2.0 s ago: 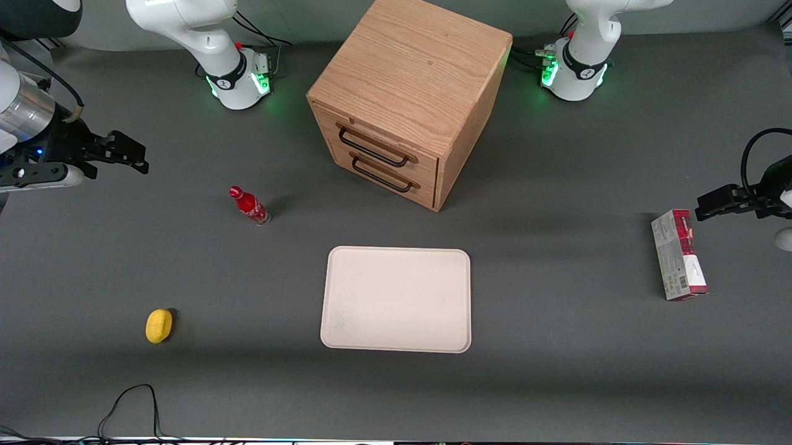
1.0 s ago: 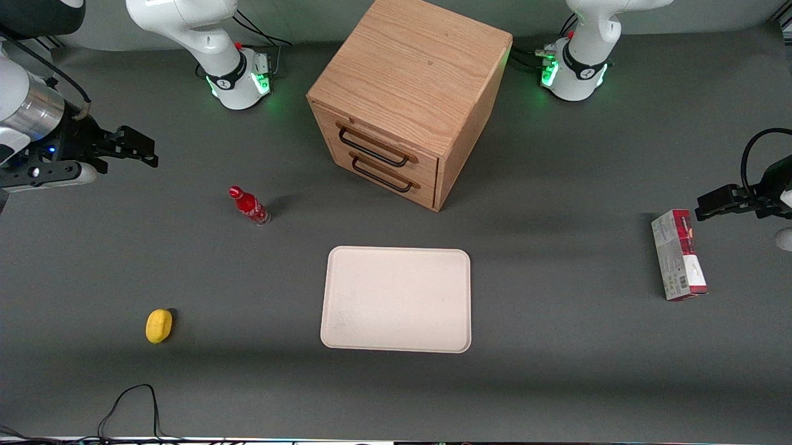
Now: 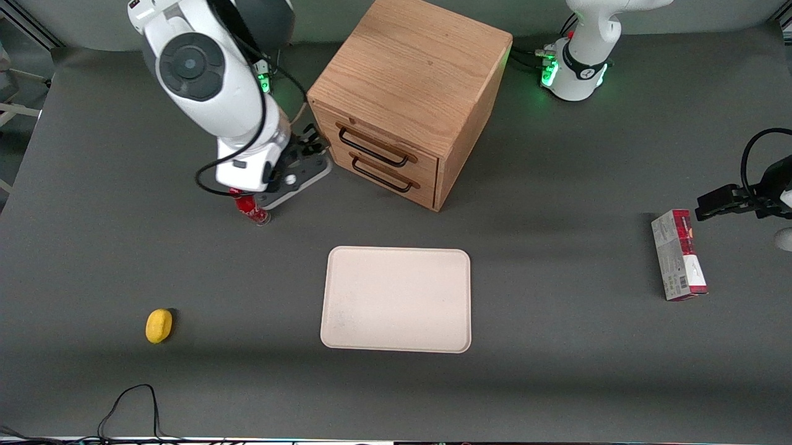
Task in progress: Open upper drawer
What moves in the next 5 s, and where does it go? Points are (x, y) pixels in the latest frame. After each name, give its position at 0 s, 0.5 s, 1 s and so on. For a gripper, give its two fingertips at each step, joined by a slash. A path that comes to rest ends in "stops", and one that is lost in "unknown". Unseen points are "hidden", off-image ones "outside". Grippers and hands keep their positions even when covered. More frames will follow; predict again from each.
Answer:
wooden upper drawer with black handle: (403, 98) (403, 98) (403, 98) (403, 98) (403, 98) (402, 100) (396, 110) (391, 119) (387, 125) (381, 134) (376, 143)
gripper: (278, 184)/(317, 160) (314, 185)/(344, 155) (344, 181)/(369, 150) (350, 178)/(373, 147) (353, 179)/(376, 148) (351, 184)/(375, 154) (343, 194)/(367, 165) (334, 202)/(358, 174) (329, 210)/(354, 181) (326, 222)/(349, 192) (321, 232)/(345, 201)

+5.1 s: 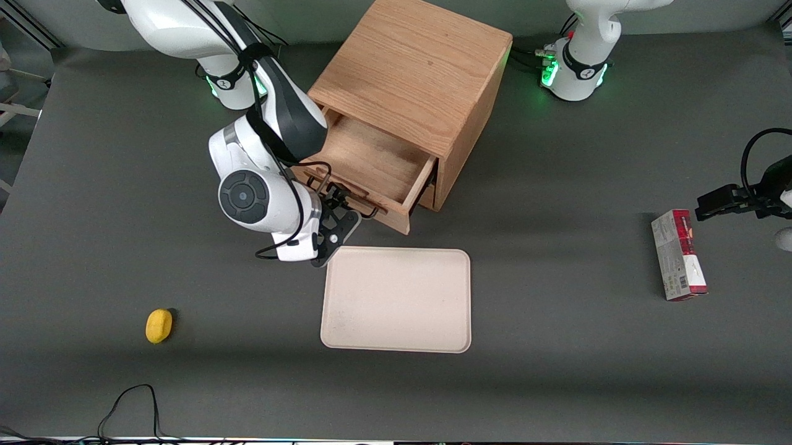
wooden upper drawer with black handle: (375, 145) (370, 153) (365, 162) (358, 172) (355, 179) (352, 182) (349, 187) stops
gripper: (319, 233)/(343, 203) (309, 241)/(335, 212) (307, 252)/(333, 222) (298, 264)/(326, 235) (291, 270)/(319, 241) (288, 273)/(316, 244) (283, 279)/(312, 251) (281, 281)/(310, 253) (280, 281)/(309, 253) (262, 273)/(293, 243) (197, 251)/(233, 223)

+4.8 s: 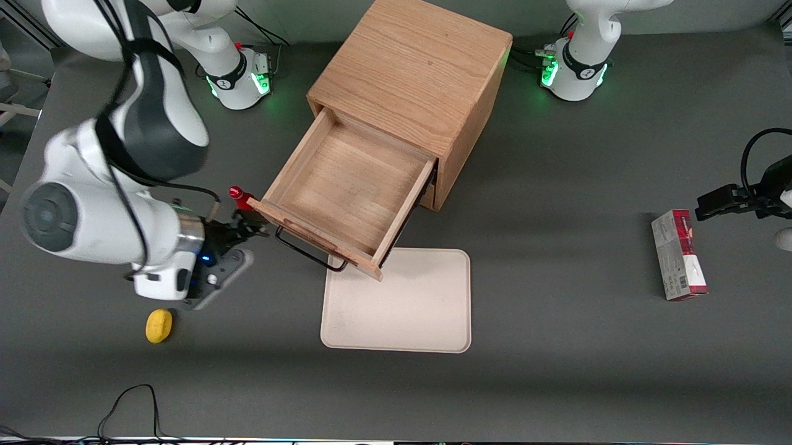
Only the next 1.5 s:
gripper: (230, 263)/(263, 233) (139, 217)/(180, 198) (116, 182)/(161, 176) (106, 178)/(151, 171)

